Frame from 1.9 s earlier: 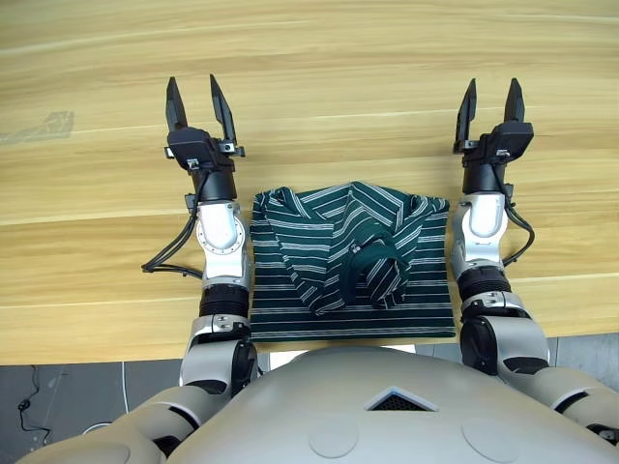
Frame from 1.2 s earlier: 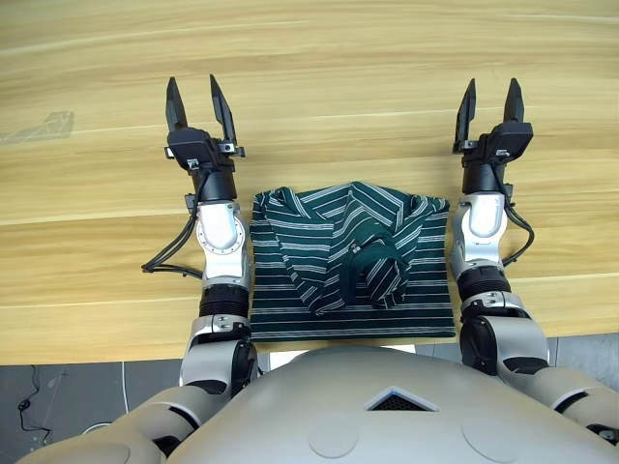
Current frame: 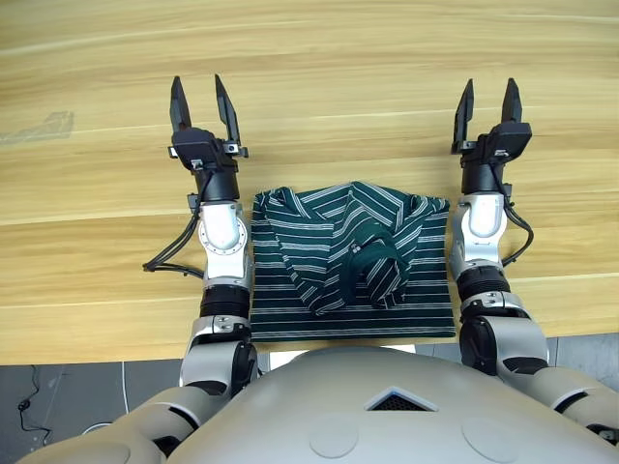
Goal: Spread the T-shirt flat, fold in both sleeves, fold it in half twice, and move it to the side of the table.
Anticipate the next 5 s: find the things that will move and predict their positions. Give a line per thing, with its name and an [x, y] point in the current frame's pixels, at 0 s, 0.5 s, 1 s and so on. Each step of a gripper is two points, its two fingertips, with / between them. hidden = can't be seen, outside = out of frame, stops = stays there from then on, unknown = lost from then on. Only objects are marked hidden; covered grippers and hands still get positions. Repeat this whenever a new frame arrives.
green striped T-shirt: [352, 264] [352, 264] [352, 264] [352, 264] [352, 264] [352, 264] [351, 262] [351, 258] [350, 253] [349, 251] [350, 248]
left gripper: [177, 75]/[217, 73] [181, 90]/[221, 86] [178, 96]/[217, 91] [177, 97]/[216, 93] [178, 98]/[216, 94] [196, 116]/[232, 116] [275, 201]/[302, 220] [314, 232]/[338, 258] [324, 232]/[349, 257] [319, 222]/[338, 240] [306, 203]/[314, 211]
right gripper: [471, 78]/[511, 77] [433, 214]/[459, 192] [404, 276]/[421, 246] [392, 280]/[406, 255] [388, 271]/[395, 258] [384, 251]/[386, 246] [361, 199]/[364, 192] [340, 157]/[342, 150] [322, 136]/[323, 128] [335, 123]/[337, 116] [368, 110]/[370, 103]

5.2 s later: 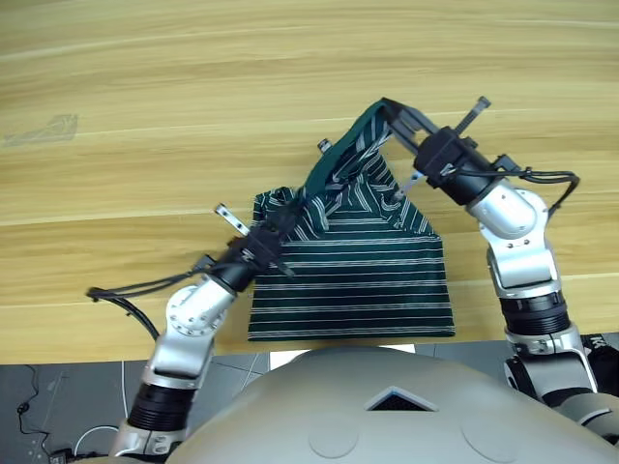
green striped T-shirt: [350, 246] [348, 213] [330, 58] [351, 81] [365, 107] [354, 148] [342, 189] [339, 197] stops
left gripper: [301, 195]/[305, 199] [243, 89]/[250, 94] outside outside [277, 83]/[277, 93] [293, 159]/[293, 184] [308, 236]/[308, 274] [311, 185]/[315, 246] [235, 141]/[248, 186] [243, 153]/[255, 196] [258, 162]/[266, 203]
right gripper: [381, 105]/[384, 99] [456, 111]/[459, 104] outside outside [469, 46]/[471, 39] [432, 153]/[434, 144] [396, 260]/[397, 250] [411, 270]/[411, 254] [445, 180]/[448, 172] [448, 208]/[455, 185] [434, 218]/[438, 169]

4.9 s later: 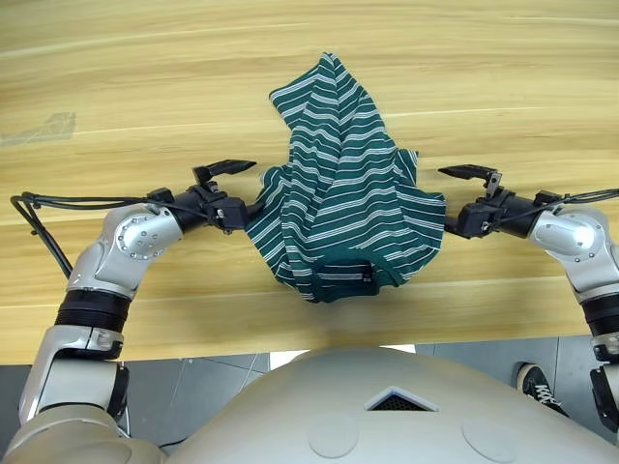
green striped T-shirt: [341, 196] [342, 196] [342, 196] [348, 198] [354, 199] [359, 200] [363, 200] [363, 199] [363, 199] [369, 198] [386, 195]
left gripper: [257, 162]/[265, 204] [260, 160]/[268, 201] [259, 160]/[268, 200] [264, 175]/[271, 216] [270, 191]/[273, 233] [255, 199]/[259, 241] [257, 182]/[261, 224] [288, 152]/[290, 195] [315, 122]/[318, 165] [322, 121]/[324, 164] [321, 125]/[323, 167]
right gripper: [434, 218]/[438, 170] [433, 218]/[435, 166] [432, 201]/[431, 176] [444, 211]/[443, 192] [456, 220]/[455, 208] [469, 230]/[467, 222] [503, 180]/[501, 172] [514, 141]/[517, 131] [394, 119]/[397, 109] [381, 137]/[384, 127] [443, 135]/[447, 126]

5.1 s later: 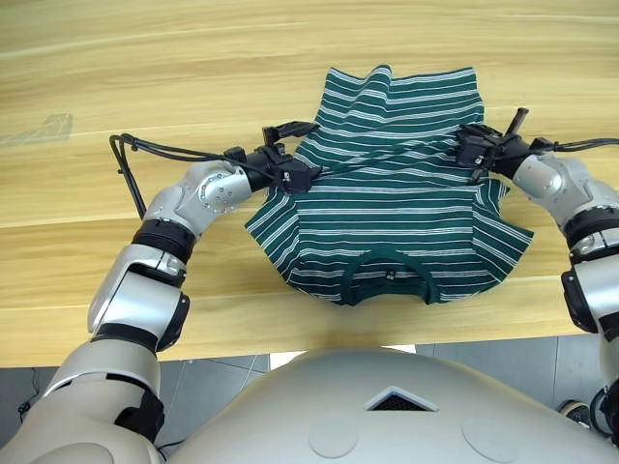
green striped T-shirt: [390, 194] [375, 197] [336, 188] [324, 191] [321, 191] [334, 199] [338, 202] stops
left gripper: [320, 126]/[323, 168] [309, 121]/[315, 164] [253, 113]/[271, 155] [230, 101]/[251, 144] [194, 44]/[236, 92] [179, 35]/[227, 86] [183, 107]/[221, 136] [192, 196]/[216, 197] [197, 246]/[211, 233] [197, 241]/[206, 232] [197, 235]/[201, 231]
right gripper: [456, 134]/[459, 126] [427, 104]/[434, 95] [486, 12]/[496, 3] [434, 95]/[441, 86] [424, 188]/[427, 178] [439, 238]/[439, 227] outside outside outside outside [598, 0]/[617, 0]

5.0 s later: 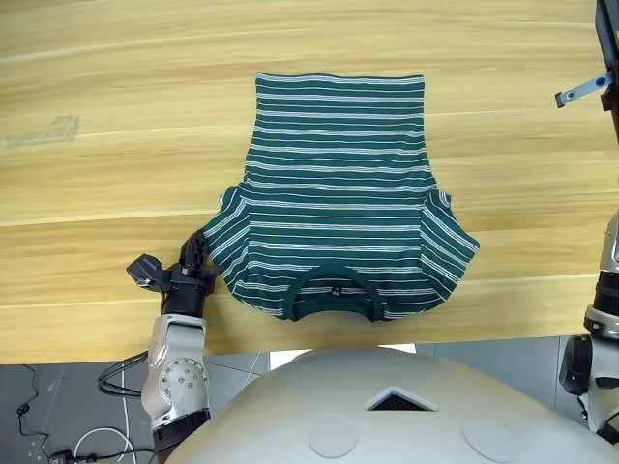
left gripper: [197, 235]/[201, 231] [196, 233]/[199, 229] [215, 222]/[217, 218] [258, 224]/[262, 221] [284, 242]/[288, 239] [290, 241]/[295, 238] [275, 225]/[284, 222] [141, 127]/[144, 119] [104, 132]/[112, 128] [122, 141]/[129, 138] [143, 146]/[150, 144]
right gripper: [598, 0]/[617, 0] [592, 0]/[617, 0] [580, 0]/[609, 0] [566, 0]/[590, 0] [561, 0]/[582, 0] [557, 1]/[574, 0] [537, 44]/[552, 33] [511, 176]/[520, 169] [489, 245]/[495, 238] [473, 249]/[481, 237] [470, 241]/[475, 234]

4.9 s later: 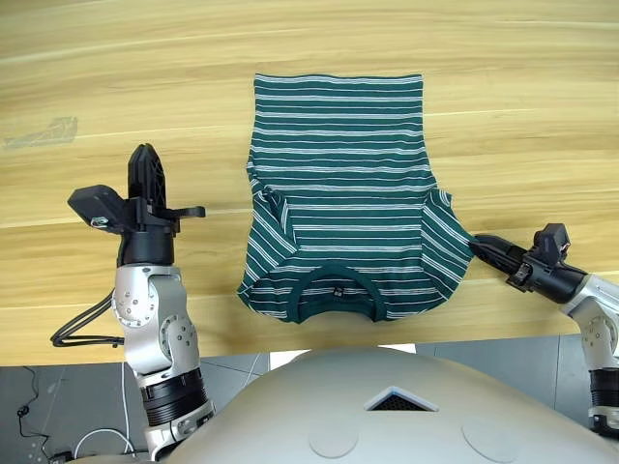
left gripper: [141, 146]/[148, 144] [150, 148]/[157, 146] [159, 149]/[166, 147] [171, 149]/[178, 147] [183, 151]/[191, 149] [191, 159]/[198, 158] [208, 194]/[212, 198] [225, 229]/[227, 238] [240, 258]/[240, 272] [252, 260]/[248, 277] [258, 259]/[251, 277]
right gripper: [468, 244]/[474, 236] [475, 230]/[479, 225] [456, 228]/[460, 224] [408, 240]/[412, 236] [398, 245]/[403, 239] [394, 254]/[403, 239] [415, 254]/[423, 238] [437, 254]/[443, 238] [452, 255]/[457, 238] [443, 260]/[445, 242] [435, 275]/[429, 253]

